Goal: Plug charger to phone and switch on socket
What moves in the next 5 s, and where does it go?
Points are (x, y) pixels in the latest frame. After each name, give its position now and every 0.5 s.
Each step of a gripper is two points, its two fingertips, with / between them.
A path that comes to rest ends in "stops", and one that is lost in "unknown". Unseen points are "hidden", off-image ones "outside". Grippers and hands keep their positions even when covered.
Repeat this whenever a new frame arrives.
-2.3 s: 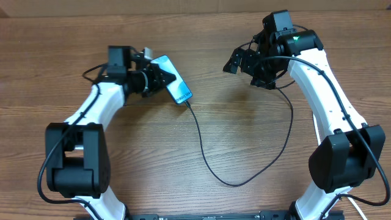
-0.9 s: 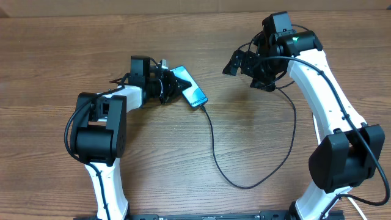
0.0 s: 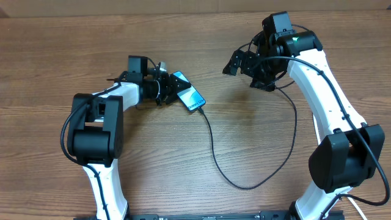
blue-screen smartphone: (188, 91) (180, 94) (177, 94) stops
black charger cable plug: (201, 111) (192, 113) stops
robot's left gripper: (184, 94)/(188, 87) (164, 99)/(174, 91) (152, 100)/(163, 93) (110, 65)/(143, 52) (83, 121)/(121, 108) (86, 140)/(123, 126) stops
robot's right gripper: (226, 73)/(251, 84) (226, 73)/(251, 84) (226, 74)/(251, 85) (234, 82)/(262, 92) (258, 106)/(295, 113) (293, 103)/(333, 118) (329, 47)/(358, 70) (339, 38)/(365, 58) (328, 60)/(354, 76) (322, 51)/(346, 67) (318, 59)/(341, 73)

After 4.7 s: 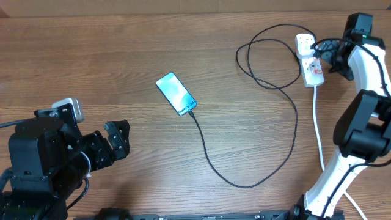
robot's right gripper: (320, 56)/(344, 71) (319, 57)/(342, 71) (320, 55)/(343, 70) (320, 56)/(343, 71) (318, 57)/(340, 72) (318, 58)/(340, 73) (319, 58)/(339, 74) (319, 59)/(341, 75) (316, 59)/(338, 74) (315, 59)/(337, 74) (314, 61)/(335, 76)

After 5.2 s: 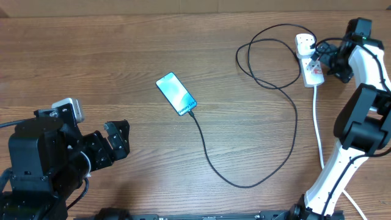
robot's right gripper: (315, 59)/(337, 74) (329, 52)/(350, 70) (318, 58)/(339, 75) (317, 58)/(336, 75) (316, 59)/(335, 76) (316, 60)/(335, 78) (314, 60)/(332, 77) (319, 63)/(339, 81) (346, 55)/(372, 80) (313, 99)/(348, 117) (311, 118)/(347, 136)

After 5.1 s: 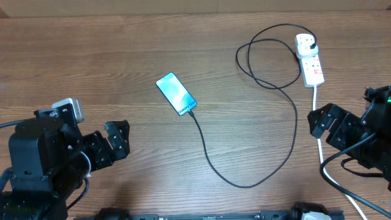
robot's right gripper: (311, 118)/(347, 136) (307, 117)/(342, 131) (288, 130)/(321, 131) (274, 129)/(306, 120) (278, 125)/(312, 117) (279, 122)/(312, 115) (274, 126)/(306, 120) (277, 125)/(309, 120) stops

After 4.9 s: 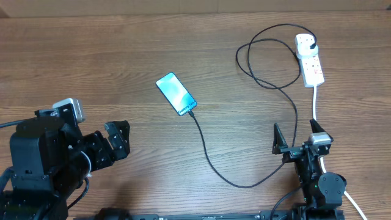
robot's left gripper: (87, 140)/(125, 127) (91, 142)/(128, 129) (112, 122)/(148, 129) (123, 124)/(155, 135) (112, 129)/(145, 134) (99, 130)/(131, 126) (95, 132)/(128, 127) stops

